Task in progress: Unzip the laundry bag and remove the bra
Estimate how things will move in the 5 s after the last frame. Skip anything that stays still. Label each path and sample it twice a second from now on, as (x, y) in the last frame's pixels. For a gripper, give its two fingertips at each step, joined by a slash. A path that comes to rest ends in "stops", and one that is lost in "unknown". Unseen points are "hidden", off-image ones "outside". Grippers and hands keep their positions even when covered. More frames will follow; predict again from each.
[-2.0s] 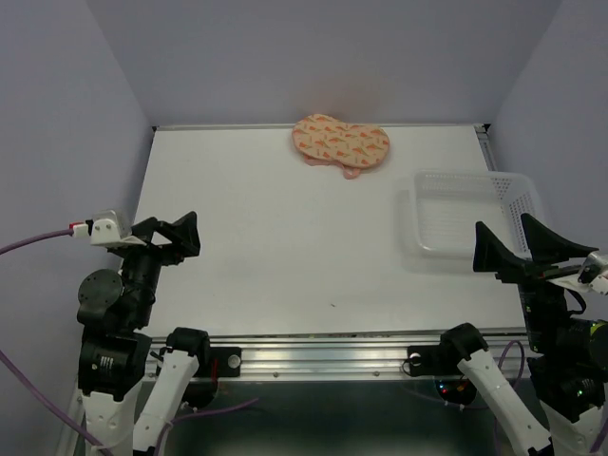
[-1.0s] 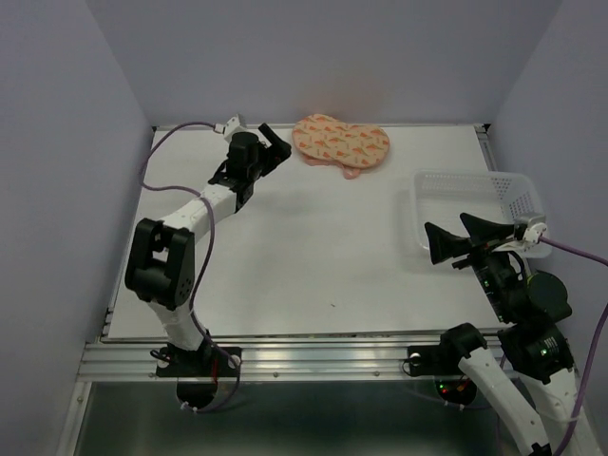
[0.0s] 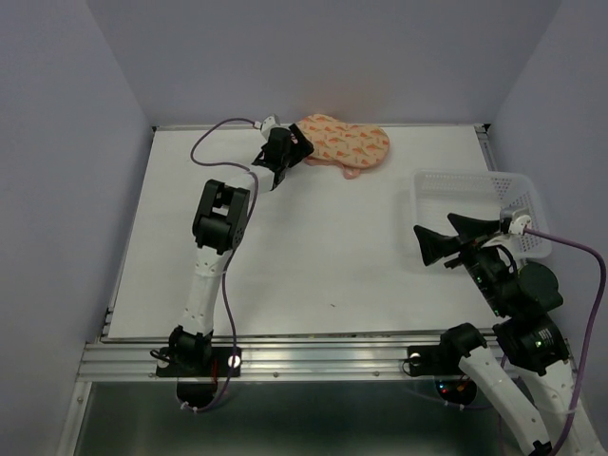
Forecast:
peach floral-patterned laundry bag: (340, 143) (339, 145) (319, 194) (308, 246) (305, 256) (304, 256) (286, 260) (283, 261) (283, 261) (281, 260) (272, 252)
robot's left gripper: (292, 157)/(310, 145) (303, 153)/(303, 153) (281, 192)/(281, 192) (248, 249)/(270, 237) (244, 250)/(267, 237) (259, 235)/(282, 223) (270, 208)/(295, 199) (264, 186)/(291, 179) (290, 242)/(320, 240) (297, 280)/(327, 278) (244, 250)/(274, 240)
robot's right gripper: (414, 224)/(445, 212) (415, 228)/(445, 217) (407, 228)/(436, 217) (374, 239)/(396, 229) (357, 245)/(378, 239) (326, 260)/(347, 255) (289, 309)/(307, 295) (309, 267)/(333, 253) (344, 256)/(373, 249) (360, 252)/(389, 249) (359, 253)/(388, 250)

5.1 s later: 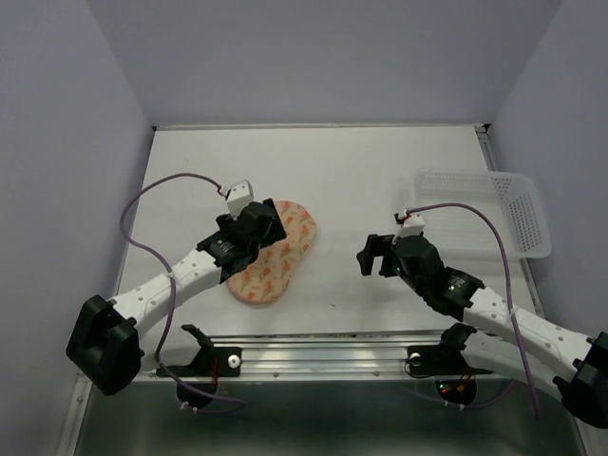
peach floral-patterned laundry bag: (270, 251) (271, 252) (273, 252) (272, 239) (272, 239) (272, 239) (272, 239) (275, 238) (285, 234) (292, 230) (296, 228)
robot's left gripper: (247, 235)/(277, 226) (291, 198)/(319, 196) (318, 223)/(343, 225) (309, 235)/(337, 237) (272, 271)/(295, 260) (258, 276)/(274, 257) (265, 268)/(277, 251) (278, 259)/(278, 259) (287, 242)/(288, 242) (294, 243)/(294, 242) (298, 239)/(298, 239)
robot's right gripper: (359, 253)/(388, 250) (356, 258)/(385, 254) (358, 260)/(386, 256) (364, 260)/(391, 255) (355, 266)/(380, 260) (347, 274)/(370, 264) (343, 279)/(364, 267) (334, 287)/(351, 273) (317, 284)/(329, 275) (315, 270)/(327, 265) (310, 262)/(321, 258)

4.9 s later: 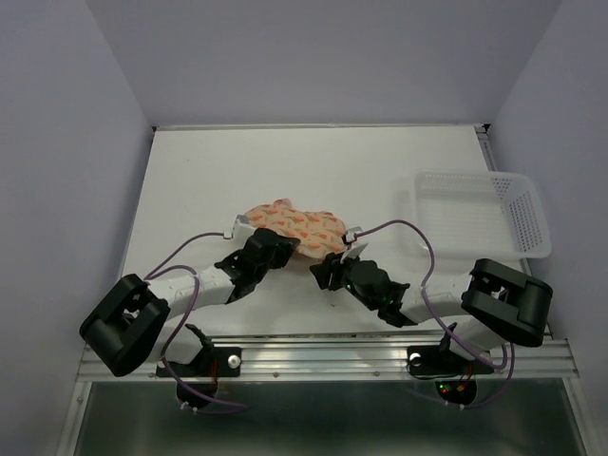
peach floral-patterned laundry bag: (295, 228) (296, 227) (296, 226) (301, 227) (306, 234) (313, 235) (316, 235) (317, 234) (319, 232) (339, 237) (331, 239)
robot's left gripper: (297, 240)/(298, 240) (298, 240)/(298, 239) (298, 240)/(298, 240) (299, 239)/(300, 239) (298, 249)/(298, 249) (284, 237)/(300, 225) (274, 261)/(289, 247) (294, 268)/(297, 266) (291, 260)/(293, 258) (286, 243)/(306, 231) (268, 259)/(288, 244)
robot's right gripper: (310, 265)/(322, 261) (311, 259)/(321, 256) (316, 254)/(317, 254) (324, 253)/(324, 253) (339, 273)/(339, 273) (312, 289)/(312, 289) (301, 283)/(301, 283) (300, 281)/(300, 281) (324, 284)/(324, 284) (319, 288)/(319, 288) (289, 274)/(289, 274)

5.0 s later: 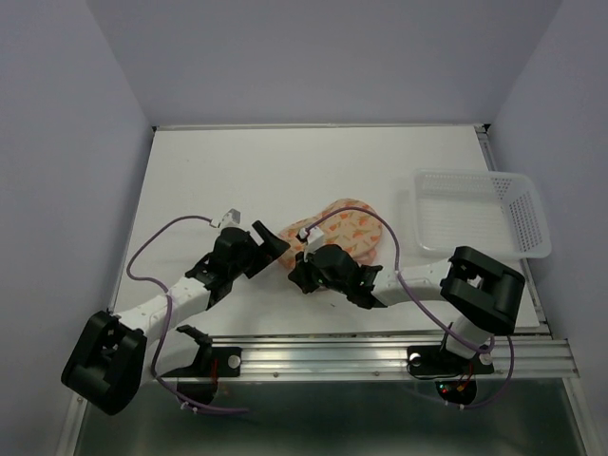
peach floral-patterned laundry bag: (331, 239) (330, 239) (336, 242) (338, 249) (330, 251) (330, 253) (334, 258) (311, 258) (301, 254) stops
robot's left gripper: (268, 259)/(288, 245) (285, 259)/(285, 259) (290, 253)/(290, 253) (272, 231)/(294, 218) (263, 263)/(281, 250) (279, 256)/(279, 256) (281, 246)/(281, 246) (269, 227)/(290, 213) (256, 259)/(275, 244) (255, 273)/(272, 256) (269, 260)/(270, 258)
robot's right gripper: (289, 274)/(289, 274) (290, 277)/(290, 277) (315, 284)/(315, 284) (292, 281)/(292, 281) (284, 277)/(284, 277) (287, 279)/(287, 279) (313, 286)/(313, 286) (291, 281)/(291, 281) (281, 278)/(281, 278) stops

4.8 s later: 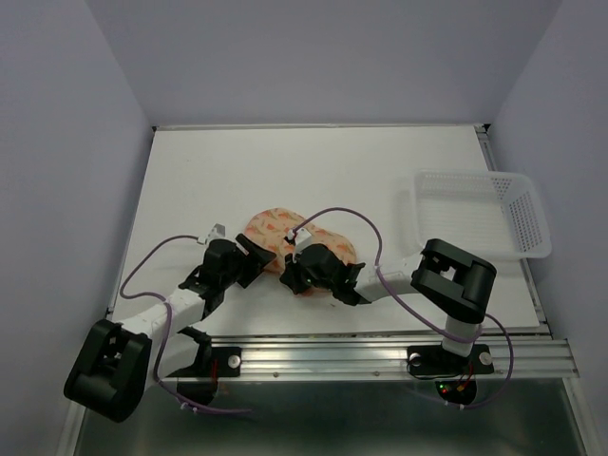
peach floral-patterned laundry bag: (299, 252) (305, 246) (303, 238) (300, 231) (294, 228) (299, 225) (317, 226) (318, 226) (317, 226) (330, 229) (337, 237)
robot's left gripper: (262, 268)/(274, 254) (273, 250)/(273, 250) (272, 226)/(273, 225) (257, 240)/(276, 226) (271, 261)/(283, 251) (285, 254)/(285, 254) (285, 241)/(285, 241) (265, 240)/(286, 227) (274, 256)/(279, 253) (283, 251)/(283, 251) (287, 232)/(297, 226)
robot's right gripper: (281, 277)/(281, 277) (293, 274)/(293, 274) (310, 279)/(310, 279) (289, 273)/(289, 273) (282, 272)/(282, 272) (294, 275)/(294, 275) (311, 278)/(311, 278) (287, 271)/(287, 271) (281, 272)/(281, 272) (296, 276)/(296, 276) (297, 273)/(297, 273)

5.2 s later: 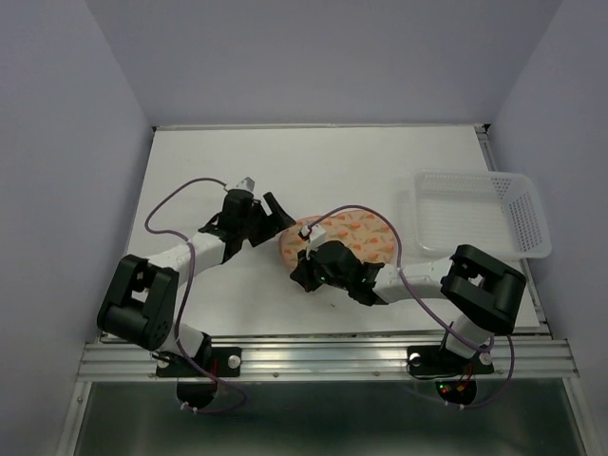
peach floral-patterned laundry bag: (338, 242) (331, 242) (336, 240) (336, 242) (333, 243) (329, 244) (296, 239) (294, 228) (312, 230) (320, 237) (323, 237)
robot's left gripper: (275, 234)/(295, 222) (274, 252)/(282, 247) (283, 251)/(283, 251) (285, 252)/(285, 252) (281, 252)/(281, 252) (277, 256)/(277, 256) (282, 264)/(282, 264) (284, 252)/(284, 252) (347, 244)/(347, 244) (337, 241)/(368, 251) (311, 218)/(339, 217)
robot's right gripper: (291, 273)/(291, 273) (283, 271)/(283, 271) (291, 276)/(291, 276) (301, 277)/(301, 277) (311, 284)/(320, 278) (345, 252)/(369, 251) (299, 222)/(320, 219) (314, 208)/(341, 201) (371, 225)/(399, 229) (384, 238)/(411, 245) (343, 226)/(370, 220)

